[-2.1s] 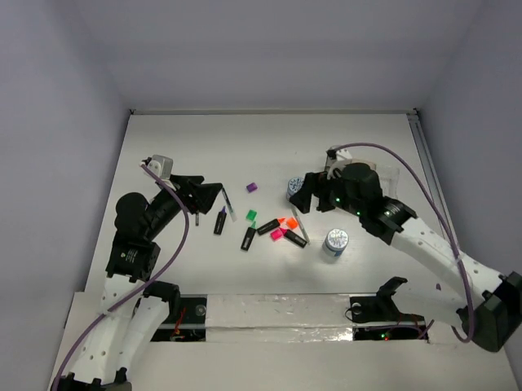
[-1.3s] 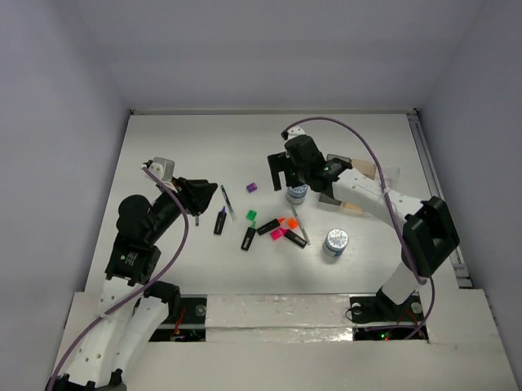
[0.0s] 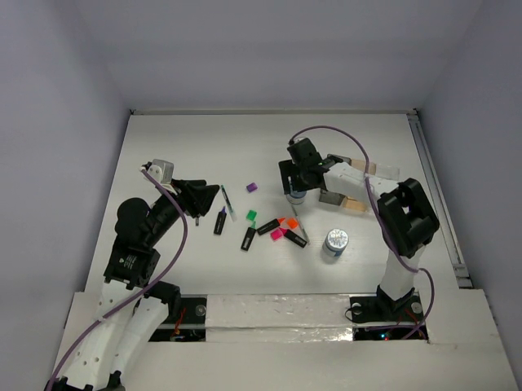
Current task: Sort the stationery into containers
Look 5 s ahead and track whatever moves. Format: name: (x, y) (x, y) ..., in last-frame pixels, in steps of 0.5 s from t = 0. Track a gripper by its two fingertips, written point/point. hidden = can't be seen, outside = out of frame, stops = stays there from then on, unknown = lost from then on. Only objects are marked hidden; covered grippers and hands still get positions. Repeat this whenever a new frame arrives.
blue patterned round jar: (296, 191) (304, 175) (337, 160) (336, 168) (337, 169) (337, 169) (337, 169) (337, 169) (337, 169) hidden hidden
blue patterned round jar: (335, 243) (335, 243) (335, 243) (335, 243) (335, 243) (335, 243) (335, 243) (334, 239) (331, 215) (331, 178) (332, 178)
robot's right gripper: (288, 189)/(308, 185) (298, 173)/(316, 171) (330, 154)/(349, 156) (330, 162)/(349, 164) (327, 156)/(350, 158) (326, 200)/(344, 202) (323, 237)/(350, 240) (326, 241)/(348, 242) (321, 208)/(342, 208) (328, 171)/(348, 173) (327, 172)/(346, 174)

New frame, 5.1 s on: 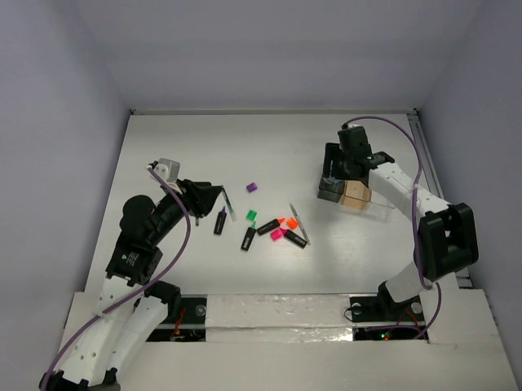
silver pen: (300, 224) (300, 224) (300, 224) (300, 224) (300, 224) (300, 224) (302, 223) (305, 221) (323, 187) (361, 171) (359, 176)
robot's right gripper: (327, 172)/(346, 174) (328, 175)/(347, 177) (328, 177)/(347, 178) (326, 179)/(349, 181) (306, 192)/(306, 192) (295, 216)/(304, 213) (297, 213)/(302, 211) (300, 210)/(301, 209) (327, 161)/(328, 161) (369, 160)/(370, 160) (363, 165)/(364, 165)

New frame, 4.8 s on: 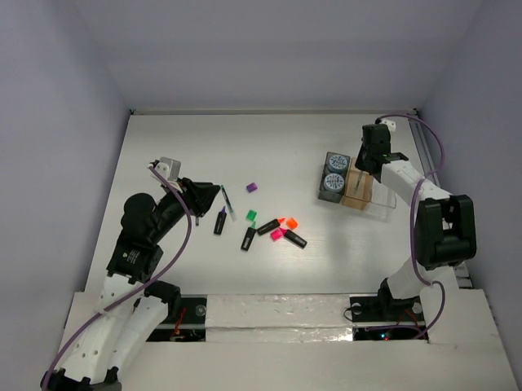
silver pen: (361, 173) (356, 181) stops
green pen with clear cap: (228, 203) (228, 203) (228, 203) (228, 203) (231, 202) (237, 199) (239, 191) (359, 174) (358, 178) (353, 183) (355, 184)
green highlighter cap: (251, 215) (251, 215) (251, 215) (251, 215) (254, 216) (262, 218) stops
robot's left gripper: (214, 184)/(220, 186) (214, 184)/(220, 186) (213, 183)/(218, 185) (195, 177)/(198, 177) (192, 177)/(195, 177) (192, 177)/(195, 177) (192, 177)/(195, 177) (194, 178)/(197, 178) (200, 180)/(204, 179) (202, 188)/(209, 187) (200, 201)/(207, 200)
robot's right gripper: (366, 163)/(367, 163) (354, 166)/(367, 170) (313, 157)/(313, 157) (235, 180)/(238, 178) (227, 195)/(234, 190) (232, 192)/(234, 191) (236, 178)/(237, 178) (348, 154)/(349, 155) (364, 164)/(366, 164) (352, 164)/(366, 170) (336, 165)/(337, 165)

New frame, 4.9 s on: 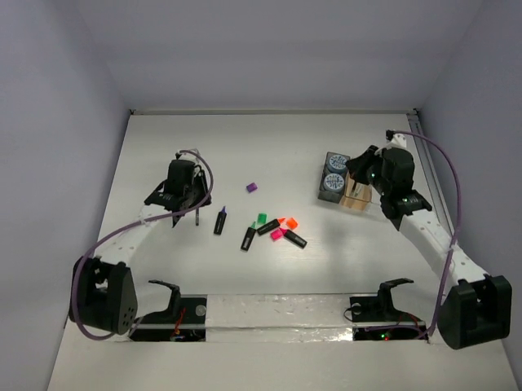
dark grey pen: (197, 206) (197, 206) (193, 205) (223, 196) (294, 175) (360, 160) (363, 175) (365, 186) stops
robot's left gripper: (203, 197)/(209, 196) (190, 200)/(199, 199) (190, 204)/(199, 203) (193, 202)/(195, 202) (289, 156)/(292, 156) (359, 160)/(362, 160) (367, 169)/(370, 170) (362, 167)/(372, 167) (316, 153)/(321, 154) (253, 211)/(258, 211) (237, 238)/(248, 239)
robot's right gripper: (346, 162)/(346, 162) (324, 173)/(327, 173) (324, 172)/(327, 172) (325, 171)/(328, 171) (347, 168)/(361, 170) (382, 163)/(398, 166) (379, 165)/(394, 168) (378, 166)/(392, 168) (354, 179)/(356, 179) (305, 218)/(306, 217) (291, 220)/(293, 219)

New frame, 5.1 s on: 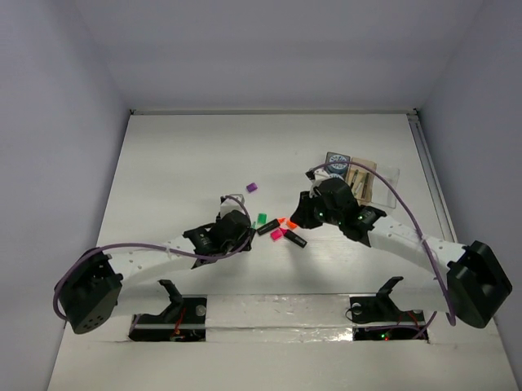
black highlighter with green tip: (249, 236) hidden hidden hidden hidden hidden (249, 219) (246, 209) (243, 209) (239, 208) (248, 207)
robot's left gripper: (238, 239)/(249, 239) (239, 240)/(253, 242) (245, 235)/(254, 237) (245, 236)/(256, 237) (253, 234)/(261, 234) (248, 239)/(255, 240) (244, 217)/(251, 217) (243, 209)/(250, 209) (239, 208)/(246, 209) (233, 209)/(240, 210) (246, 206)/(252, 207)
robot's right gripper: (290, 218)/(292, 217) (287, 218)/(290, 217) (285, 216)/(289, 215) (280, 206)/(287, 204) (278, 206)/(286, 205) (280, 203)/(289, 201) (268, 208)/(279, 206) (262, 216)/(274, 212) (259, 217)/(270, 214) (262, 216)/(269, 213) (275, 147)/(281, 147)

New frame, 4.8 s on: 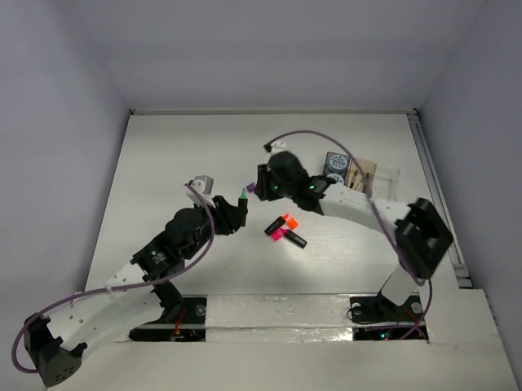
green highlighter cap: hidden (276, 160) (276, 161) (276, 166) (274, 171) (272, 174) (272, 176) (270, 178) (269, 179) (265, 184) (263, 188)
black highlighter with green tip: (242, 209) (257, 204) (267, 204) (270, 203) (271, 201) (272, 201) (270, 201) (269, 200) (270, 199) (268, 203) (266, 207)
robot's left gripper: (239, 208)/(245, 209) (256, 202)/(259, 204) (266, 204)/(267, 206) (271, 203)/(271, 205) (271, 200)/(271, 202) (271, 200)/(271, 202) (270, 199)/(270, 200) (267, 198)/(268, 200) (269, 197)/(269, 199) (270, 201)/(270, 202) (264, 205)/(264, 206)
robot's right gripper: (257, 189)/(263, 188) (272, 151)/(275, 151) (276, 155)/(275, 154) (275, 160)/(274, 158) (273, 167)/(271, 165) (271, 168)/(270, 166) (269, 172)/(268, 169) (269, 175)/(268, 172) (267, 178)/(266, 175) (261, 183)/(259, 181) (260, 187)/(258, 186)

